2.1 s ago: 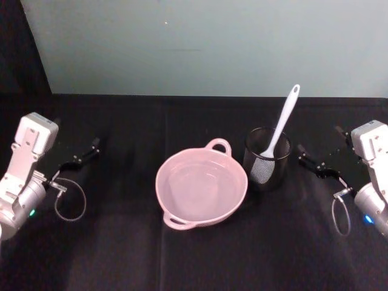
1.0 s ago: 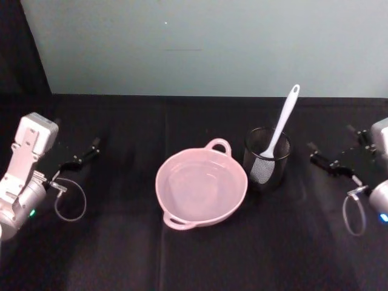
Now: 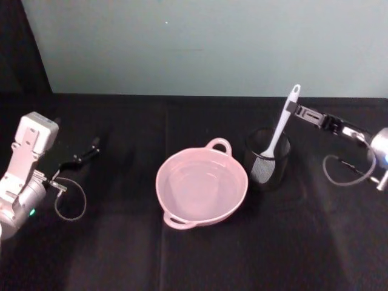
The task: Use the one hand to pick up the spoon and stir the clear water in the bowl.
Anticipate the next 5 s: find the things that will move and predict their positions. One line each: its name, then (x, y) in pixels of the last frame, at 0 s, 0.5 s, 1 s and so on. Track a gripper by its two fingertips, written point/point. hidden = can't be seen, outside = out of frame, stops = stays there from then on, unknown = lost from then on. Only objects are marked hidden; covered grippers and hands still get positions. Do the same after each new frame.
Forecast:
white silicone spatula: (276, 138) (276, 138) (276, 138) (276, 138) (275, 137) (279, 126) (289, 92) (262, 78) (228, 120) (209, 162) (202, 152)
robot's right gripper: (287, 107)/(306, 112) (274, 102)/(293, 106) (272, 102)/(290, 106) (275, 102)/(286, 105) (281, 104)/(284, 105) (287, 95)/(290, 94) (294, 57)/(298, 55) (251, 42)/(254, 39) (211, 94)/(213, 91) (206, 139)/(208, 135) (182, 137)/(185, 133)

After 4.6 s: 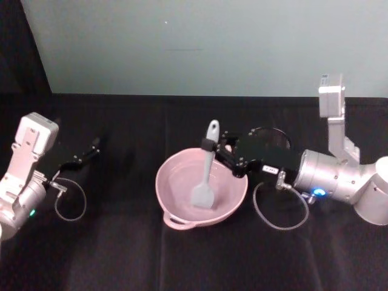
white silicone spatula: (207, 167) (201, 150) (205, 142) (211, 156) (197, 157) (210, 139) (213, 158) (196, 160) (215, 132) (236, 137) (227, 144)
robot's right gripper: (202, 144)/(204, 140) (181, 132)/(184, 128) (200, 116)/(204, 111) (208, 143)/(211, 139) (185, 127)/(188, 124) (210, 108)/(214, 104) (208, 143)/(211, 139) (176, 137)/(179, 133) (210, 102)/(214, 99) (233, 115)/(236, 112) (227, 124)/(230, 120)

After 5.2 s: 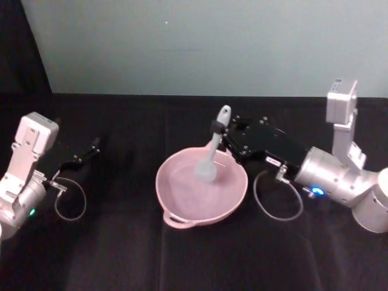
white silicone spatula: (213, 146) (217, 144) (206, 171) (200, 150) (211, 147) (207, 169) (189, 149) (221, 137) (207, 165) (184, 150) (215, 136)
robot's right gripper: (213, 125)/(216, 121) (214, 124)/(217, 120) (202, 153)/(205, 148) (184, 131)/(188, 127) (210, 114)/(214, 111) (200, 151)/(203, 146) (184, 127)/(187, 123) (215, 112)/(219, 109) (200, 143)/(204, 139) (179, 127)/(183, 123) (207, 112)/(211, 108)

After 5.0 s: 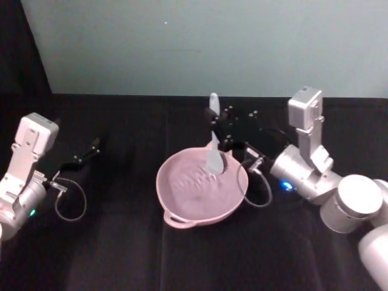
white silicone spatula: (215, 136) (210, 135) (206, 133) (202, 133) (199, 135) (196, 138) (199, 144) (210, 156) (191, 162) (200, 141) (212, 142)
robot's right gripper: (207, 112)/(211, 108) (200, 143)/(203, 139) (178, 126)/(182, 122) (209, 102)/(213, 99) (213, 132)/(217, 128) (180, 131)/(183, 128) (201, 103)/(205, 100) (217, 121)/(221, 118) (180, 142)/(184, 138) (184, 109)/(188, 106) (212, 107)/(216, 104)

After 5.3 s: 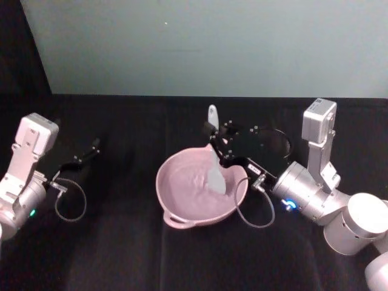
white silicone spatula: (215, 153) (201, 151) (199, 131) (217, 132) (237, 122) (273, 88) (279, 92) (277, 106) (275, 119) (272, 128) (270, 135)
robot's right gripper: (204, 126)/(208, 123) (174, 135)/(177, 132) (193, 103)/(197, 100) (216, 106)/(220, 103) (235, 89)/(239, 88) (287, 43)/(290, 43) (295, 51)/(298, 52) (286, 73)/(289, 73) (282, 84)/(284, 84) (278, 93)/(280, 93) (275, 100)/(277, 100)

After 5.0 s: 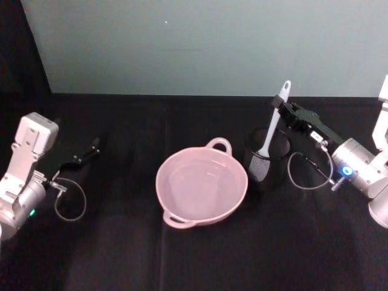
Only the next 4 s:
robot's right gripper: (275, 100)/(277, 100) (273, 103)/(276, 102) (269, 101)/(278, 101) (265, 102)/(282, 100) (273, 104)/(301, 93) (298, 111)/(328, 98) (326, 131)/(361, 117) stops

